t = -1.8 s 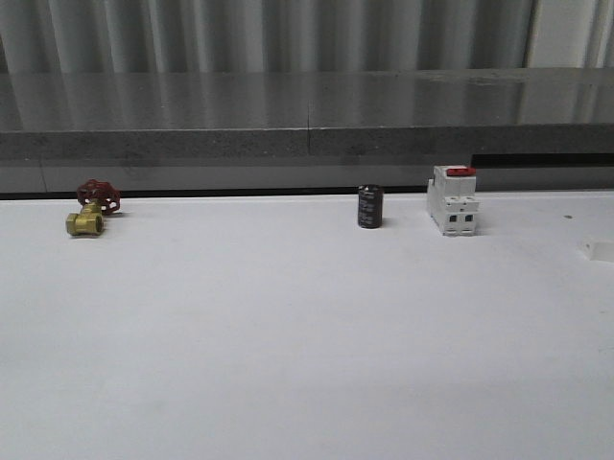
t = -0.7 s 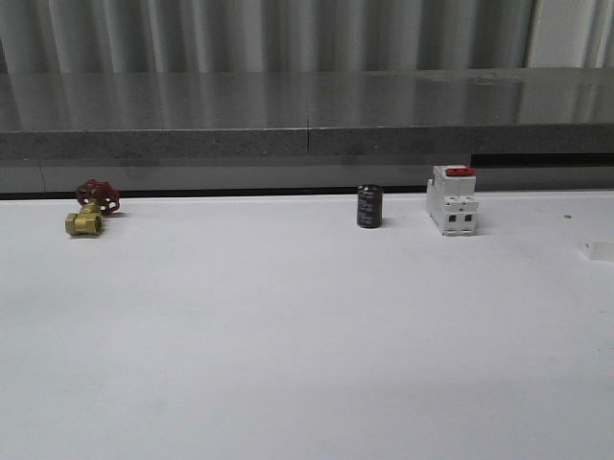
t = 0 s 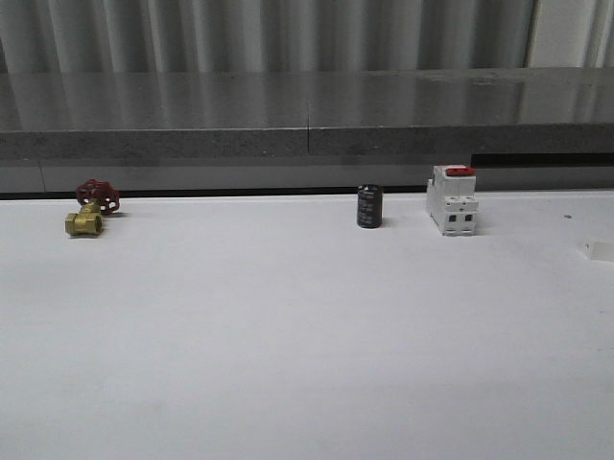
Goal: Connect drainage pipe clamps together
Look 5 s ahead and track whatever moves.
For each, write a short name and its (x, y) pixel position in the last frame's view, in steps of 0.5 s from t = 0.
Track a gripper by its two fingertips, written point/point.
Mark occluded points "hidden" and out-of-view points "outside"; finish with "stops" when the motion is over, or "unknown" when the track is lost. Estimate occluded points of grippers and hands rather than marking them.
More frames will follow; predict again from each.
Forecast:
white half-ring pipe clamp: hidden hidden hidden hidden hidden hidden hidden (158, 238) (175, 259) (194, 285) (194, 290)
robot's left gripper: outside outside outside outside outside outside outside (33, 234)/(49, 232) (157, 280)/(172, 280) (154, 287)/(173, 285) (130, 269)/(185, 268)

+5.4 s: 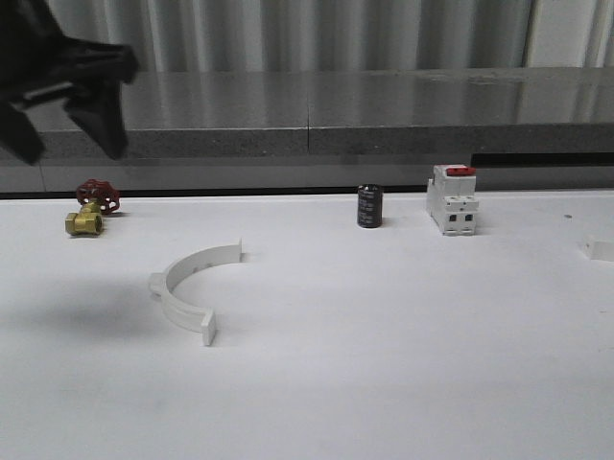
white half-ring pipe clamp: (602, 250) (602, 250) (602, 250) (602, 250) (602, 250) (602, 250) (602, 250) (602, 250) (602, 250) (602, 250) (564, 227)
robot's left gripper: (38, 152)/(103, 148) outside outside outside outside stops

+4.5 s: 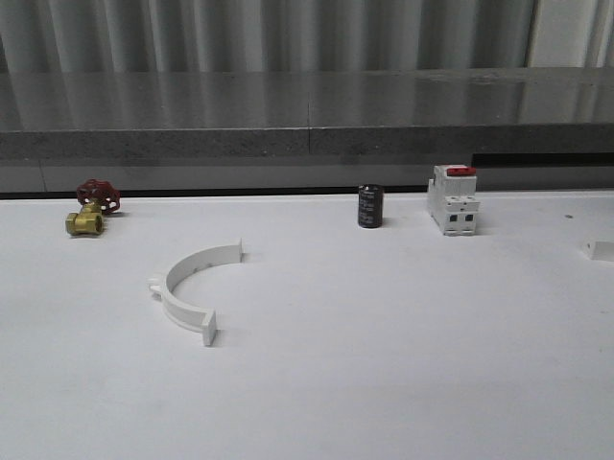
white half-ring pipe clamp: (602, 250) (563, 227) (490, 211) (357, 238) (296, 269) (275, 286) (267, 289) (260, 290) stops
robot's right gripper: outside outside (514, 210)/(537, 213) (390, 237)/(413, 237) (303, 266)/(325, 265) (301, 275)/(322, 275) (294, 284)/(315, 285) (286, 288)/(307, 290) (275, 286)/(310, 290) (269, 252)/(315, 254) (411, 108)/(461, 106)

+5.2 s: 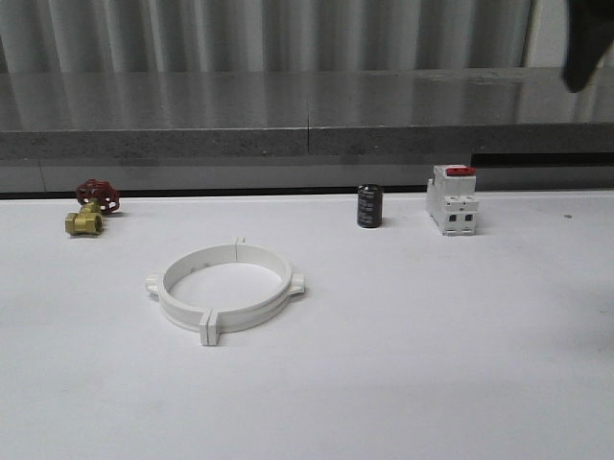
robot's right gripper: (589, 73)/outside outside outside outside outside outside outside outside stops

